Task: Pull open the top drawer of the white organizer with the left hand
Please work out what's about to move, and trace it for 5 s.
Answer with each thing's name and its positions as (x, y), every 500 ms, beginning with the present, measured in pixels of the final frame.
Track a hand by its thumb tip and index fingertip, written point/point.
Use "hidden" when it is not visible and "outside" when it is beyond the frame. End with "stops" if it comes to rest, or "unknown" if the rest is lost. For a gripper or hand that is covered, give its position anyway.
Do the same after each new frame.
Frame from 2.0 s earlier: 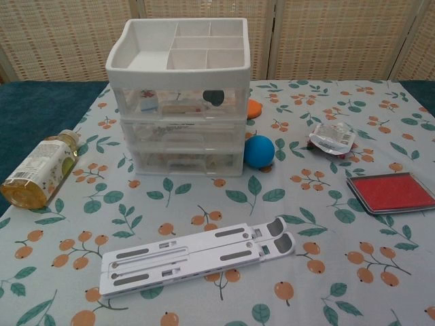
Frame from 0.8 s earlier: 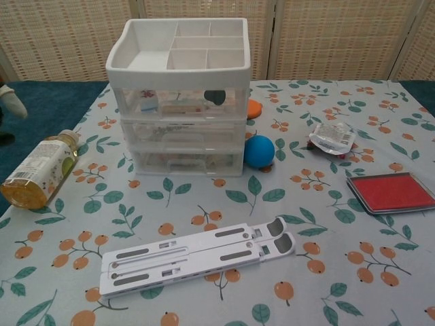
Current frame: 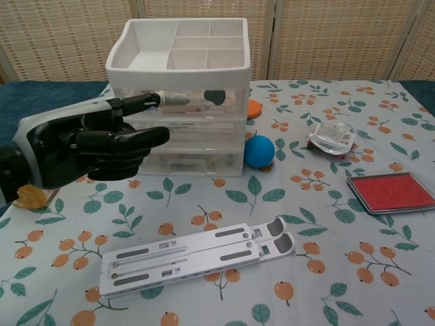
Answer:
five-fingered robot hand: (167, 134)/(188, 100) (213, 136)/(211, 115) (209, 124)/(202, 115) (201, 113)/(193, 113) (206, 107)/(197, 111) (200, 100)/(197, 107) (197, 98)/(198, 106) (197, 102)/(204, 108) (196, 108)/(205, 114) (192, 118)/(200, 121) (182, 151)/(194, 143)

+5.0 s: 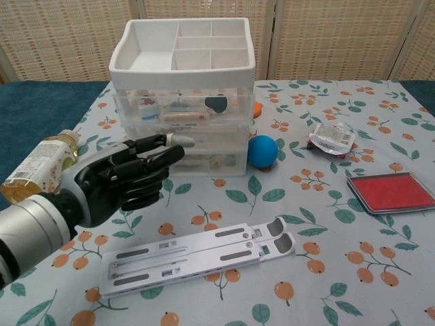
clear plastic top drawer: (185, 96) (185, 96) (185, 96) (185, 96) (186, 99) (186, 107) (184, 119) (184, 125) (183, 130) stops
black rubber stopper: (217, 103) (217, 103) (217, 103) (217, 103) (218, 104) (218, 113) (213, 128) (218, 132) (216, 138) stops
mahjong tile: (149, 107) (149, 107) (149, 107) (149, 108) (148, 111) (144, 121) (139, 131) (137, 137) (136, 142) stops
beige wooden cylinder: (184, 117) (184, 117) (184, 117) (184, 117) (185, 120) (184, 130) (181, 143) (180, 149) (179, 156) stops
five-fingered robot hand: (182, 151)/(194, 143) (142, 140)/(157, 103) (137, 128)/(150, 90) (137, 136)/(148, 97) (143, 138)/(153, 107) (141, 139)/(150, 119) (133, 149)/(145, 132) (130, 156)/(143, 139) (122, 160)/(141, 137) (116, 140)/(141, 111) (117, 92)/(138, 67)

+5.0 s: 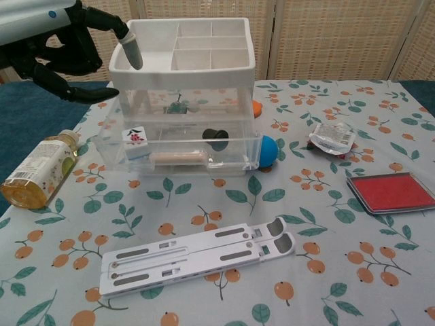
black rubber stopper: (215, 140) (215, 140) (215, 140) (215, 140) (216, 140) (217, 139) (217, 139) (216, 139) (205, 128) (160, 91) (96, 107)
five-fingered robot hand: (117, 92)/(138, 67) (145, 103)/(168, 75) (175, 124)/(200, 99) (197, 136)/(223, 113) (210, 143)/(238, 122) (215, 145)/(238, 126) (213, 147)/(230, 130) (215, 148)/(227, 132) (205, 138)/(214, 121) (161, 102)/(168, 81) (96, 117)/(103, 98)

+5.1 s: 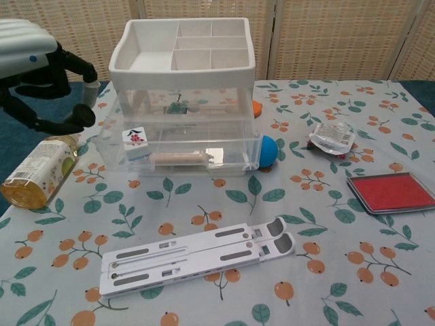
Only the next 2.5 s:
black rubber stopper: (80, 117) (61, 153) (56, 204) (70, 222) (86, 220) (88, 220)
five-fingered robot hand: (81, 127)/(87, 109) (62, 164)/(69, 145) (58, 213)/(63, 194) (71, 228)/(76, 209) (62, 214)/(73, 191) (31, 202)/(50, 171)

